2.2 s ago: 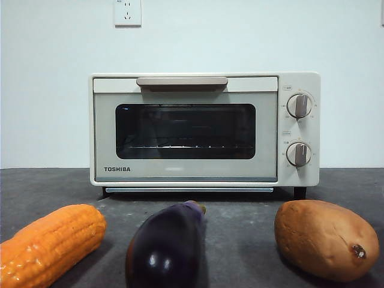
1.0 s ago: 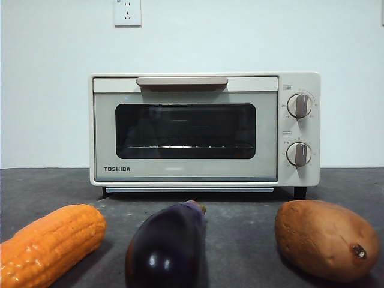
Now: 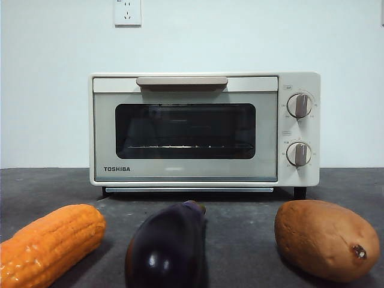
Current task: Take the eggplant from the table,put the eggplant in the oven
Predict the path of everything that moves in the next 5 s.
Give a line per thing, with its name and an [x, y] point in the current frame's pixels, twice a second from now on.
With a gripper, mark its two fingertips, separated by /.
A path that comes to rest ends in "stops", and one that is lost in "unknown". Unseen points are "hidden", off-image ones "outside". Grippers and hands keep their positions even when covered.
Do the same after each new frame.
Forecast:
purple eggplant: [167, 247] [167, 247] [167, 247] [167, 247] [180, 249] [250, 148] hidden hidden hidden hidden [310, 30]
oven door with glass window: [185, 129] [185, 129] [185, 129] [185, 129] [185, 129] [185, 129] [185, 129] [185, 129] [184, 144] [180, 191] [179, 194]
left gripper: outside outside outside outside outside [48, 41]/[52, 37] [112, 46]/[115, 41] [160, 63]/[164, 59] [166, 79]/[171, 76] [123, 72]/[129, 70] [33, 87]/[38, 83]
right gripper: outside outside [190, 5]/[230, 37] [150, 138]/[216, 164] [142, 225]/[201, 228] [185, 146]/[215, 139] outside outside outside outside outside

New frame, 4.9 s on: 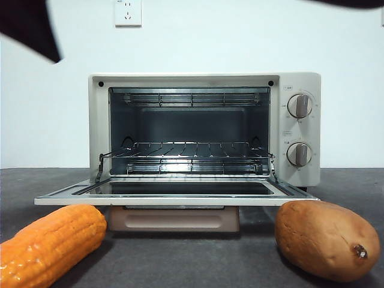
purple eggplant: [353, 1] [232, 85] [195, 121] [203, 135] [203, 137] [202, 137] [202, 137] [202, 137] [202, 135] [203, 128] [203, 128]
oven door with glass window: [179, 194] [179, 194] [179, 194] [179, 194] [179, 194] [179, 194] [179, 194] [179, 194] [181, 185] [185, 152] [187, 129]
left gripper: [56, 62]/[61, 59] [4, 119]/[9, 114] [7, 118]/[13, 112] [10, 116]/[16, 110] [12, 113]/[19, 107] [34, 164]/[40, 160] [36, 219]/[42, 214] [45, 225]/[51, 218] [57, 214]/[63, 207] [85, 168]/[89, 163] [109, 106]/[112, 101]
right gripper: outside [196, 90]/[206, 79] [173, 130]/[180, 123] [179, 145]/[184, 138] [177, 147]/[185, 139] [171, 85]/[176, 77] outside outside outside outside outside

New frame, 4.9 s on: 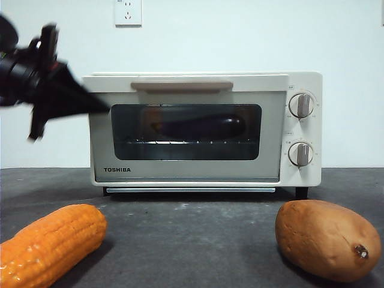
left gripper: [107, 113]/[110, 108] [115, 80]/[118, 75] [78, 46]/[83, 41] [29, 68]/[31, 62] [0, 81]/[1, 74] outside outside outside outside outside outside
right gripper: outside outside [355, 40]/[347, 35] [368, 73]/[362, 67] [376, 93]/[371, 86] [376, 93]/[371, 86] [376, 93]/[371, 86] [376, 93]/[371, 86] outside outside outside

